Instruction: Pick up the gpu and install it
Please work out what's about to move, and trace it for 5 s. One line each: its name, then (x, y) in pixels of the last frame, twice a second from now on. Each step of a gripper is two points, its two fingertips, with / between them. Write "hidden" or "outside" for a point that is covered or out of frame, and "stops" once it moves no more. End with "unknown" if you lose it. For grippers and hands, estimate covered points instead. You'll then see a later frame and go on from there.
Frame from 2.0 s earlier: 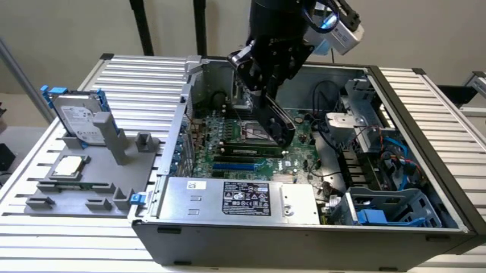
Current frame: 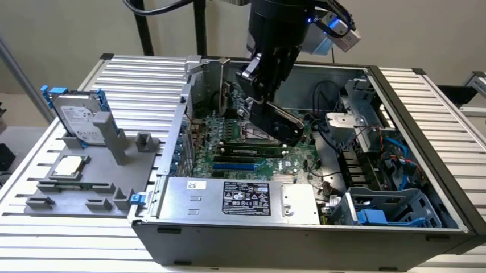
graphics card: (262, 116) (261, 118) (261, 119) (261, 121) (260, 123) (260, 124) (259, 126) (249, 134) (243, 140) (242, 143) (239, 146)
gripper: (263, 108)/(263, 108) (262, 111)/(262, 111) (262, 114)/(262, 114) (261, 117)/(261, 117) (261, 119)/(261, 119) (261, 122)/(261, 122) (261, 124)/(261, 124) (247, 133)/(247, 133) (245, 137)/(245, 137) (243, 142)/(243, 142) (241, 145)/(241, 145)

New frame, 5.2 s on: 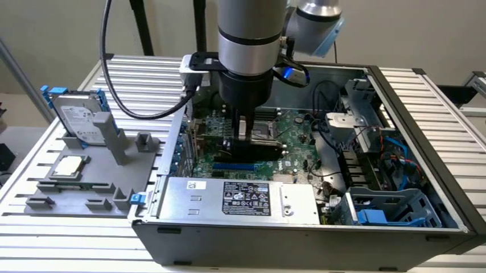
graphics card: (238, 147) (236, 149) (234, 151) (232, 153) stops
gripper: (241, 146)/(241, 146) (240, 147)/(240, 147) (237, 149)/(237, 149) (235, 152)/(235, 152) stops

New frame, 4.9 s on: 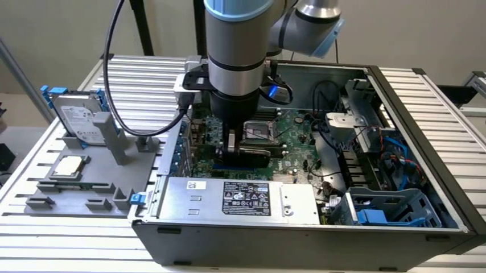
gripper: (232, 154)/(232, 154) (232, 155)/(232, 155) (232, 155)/(232, 155) (232, 156)/(232, 156) (232, 155)/(232, 155) (232, 155)/(232, 155) (231, 154)/(231, 154) (231, 154)/(231, 154) (230, 155)/(230, 155) (230, 156)/(230, 156) (232, 133)/(230, 167)

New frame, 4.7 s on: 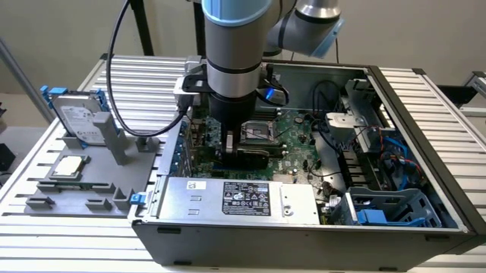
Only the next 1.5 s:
gripper: (230, 156)/(230, 156) (232, 130)/(230, 164) (232, 122)/(230, 156) (231, 138)/(231, 138)

